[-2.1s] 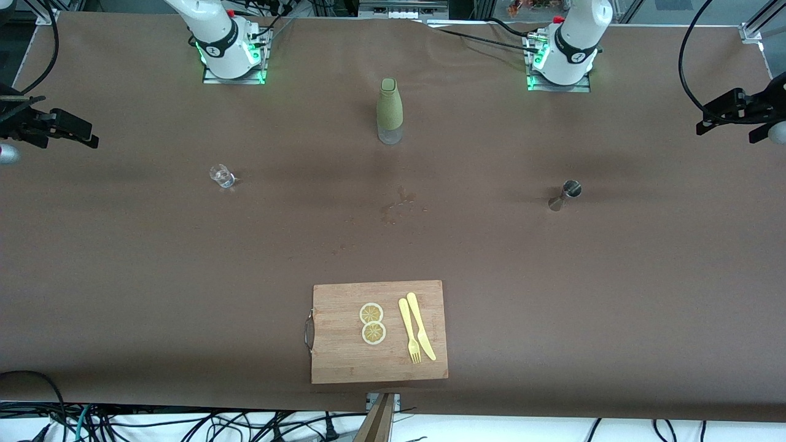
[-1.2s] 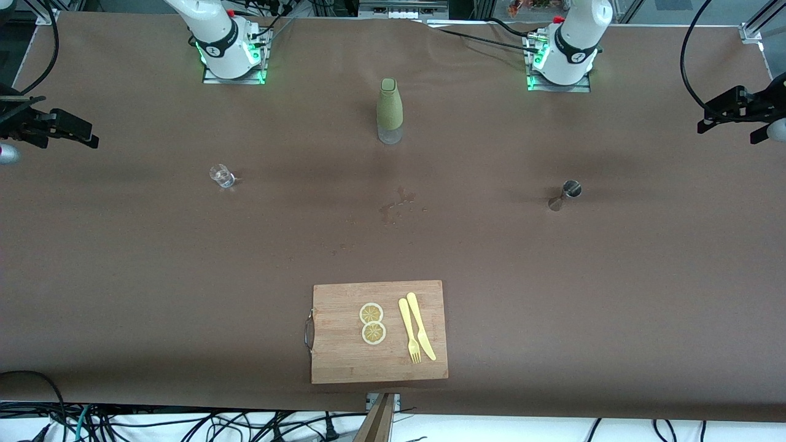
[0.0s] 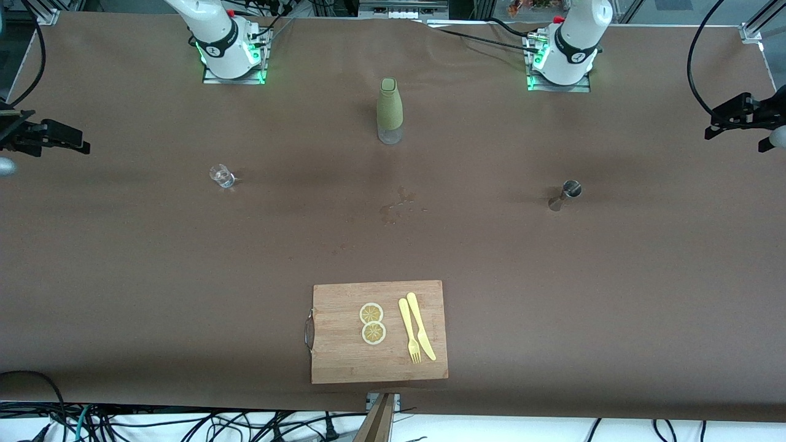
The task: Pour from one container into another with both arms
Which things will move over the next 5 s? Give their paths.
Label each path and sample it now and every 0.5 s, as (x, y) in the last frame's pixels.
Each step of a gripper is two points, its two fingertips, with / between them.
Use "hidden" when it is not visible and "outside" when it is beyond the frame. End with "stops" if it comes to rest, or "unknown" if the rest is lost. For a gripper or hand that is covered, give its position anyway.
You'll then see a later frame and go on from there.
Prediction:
robot's left gripper: (708, 135)/(757, 146) (725, 148)/(762, 171) (700, 157)/(718, 188) (660, 160)/(665, 194) (626, 175)/(629, 206) (590, 182)/(594, 212) (570, 186)/(573, 216) (562, 186)/(564, 215) (558, 189)/(559, 211) stops
robot's right gripper: (41, 152)/(86, 150) (32, 155)/(75, 147) (49, 159)/(78, 136) (107, 176)/(109, 141) (166, 192)/(164, 160) (205, 196)/(201, 167) (225, 194)/(220, 166) (231, 190)/(226, 163) (238, 185)/(234, 167) (239, 178)/(239, 174) (244, 180)/(243, 176)

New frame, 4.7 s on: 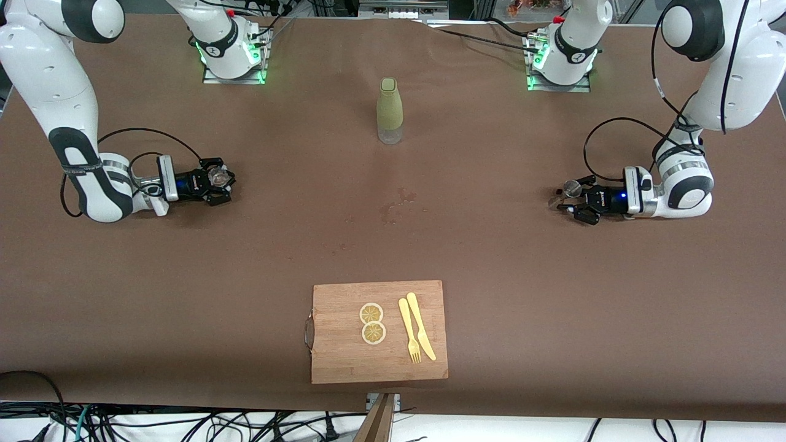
small clear glass: (221, 177) (216, 185) (211, 194) (226, 193) (244, 190) (262, 186) (281, 183) (300, 179) (315, 174) (322, 167) (325, 161)
metal jigger: (565, 195) (565, 196) (565, 196) (546, 202) (524, 208) (491, 210) (444, 207) (397, 203) (364, 199) (354, 191) (347, 184)
robot's left gripper: (557, 193)/(557, 207) (558, 194)/(558, 206) (558, 196)/(558, 203) (559, 198)/(560, 205) (544, 203)/(544, 210) (480, 214)/(479, 222) (427, 220)/(428, 228) (382, 211)/(384, 219) (356, 198)/(358, 205) (348, 190)/(350, 198) (343, 185)/(345, 192)
robot's right gripper: (240, 178)/(239, 174) (243, 183)/(242, 179) (235, 193)/(233, 188) (259, 193)/(258, 188) (266, 190)/(264, 185) (292, 185)/(291, 179) (314, 183)/(313, 177) (330, 180)/(329, 174) (336, 181)/(335, 176) (343, 173)/(342, 168) (336, 171)/(335, 166)

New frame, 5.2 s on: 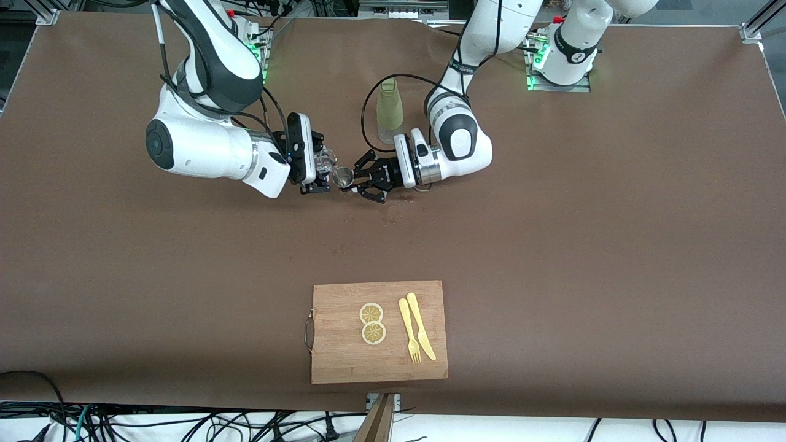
small clear glass: (324, 160) (327, 156) (326, 154) (325, 153) (295, 144) (245, 144) (229, 166) (224, 193) (225, 207) (224, 212) (222, 212)
metal jigger: (345, 180) (343, 179) (343, 179) (345, 179) (355, 190) (424, 210) (506, 206) (560, 197) (571, 197) (588, 196) (599, 195)
robot's left gripper: (340, 182)/(342, 189) (339, 180)/(341, 188) (338, 180)/(340, 188) (340, 181)/(342, 189) (347, 188)/(349, 196) (419, 214)/(422, 222) (508, 207)/(510, 214) (556, 195)/(557, 202) (567, 197)/(568, 205) (585, 195)/(585, 202) (590, 195)/(590, 201)
robot's right gripper: (335, 169)/(334, 164) (334, 165)/(333, 160) (333, 162)/(333, 157) (338, 159)/(337, 154) (323, 149)/(322, 144) (263, 146)/(261, 141) (253, 165)/(252, 161) (244, 201)/(244, 197) (248, 215)/(247, 211) (231, 223)/(226, 200) (167, 225)/(164, 194)

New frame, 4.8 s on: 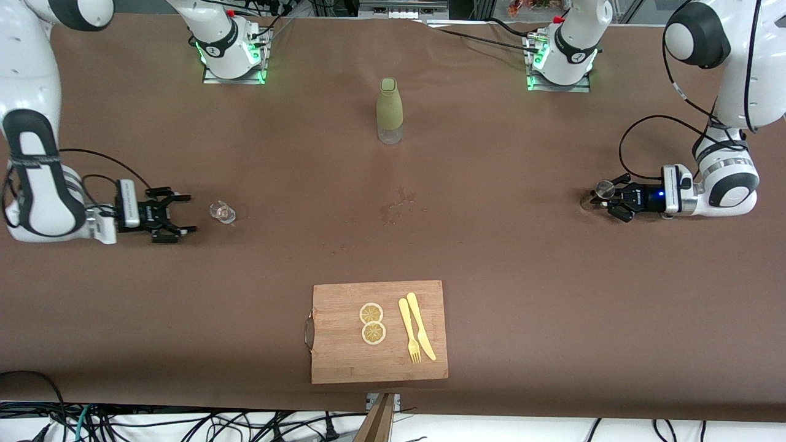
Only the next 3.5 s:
robot's left gripper: (590, 194)/(591, 201) (591, 195)/(591, 202) (596, 191)/(597, 207) (629, 178)/(630, 208) (695, 160)/(700, 195) (718, 131)/(730, 169) (707, 115)/(732, 145) (675, 118)/(718, 131)
robot's right gripper: (194, 227)/(188, 199) (126, 212)/(128, 177) (77, 187)/(92, 152) (57, 150)/(90, 123) (68, 134)/(111, 130) (44, 137)/(89, 145) (33, 143)/(81, 150) (37, 151)/(86, 157)

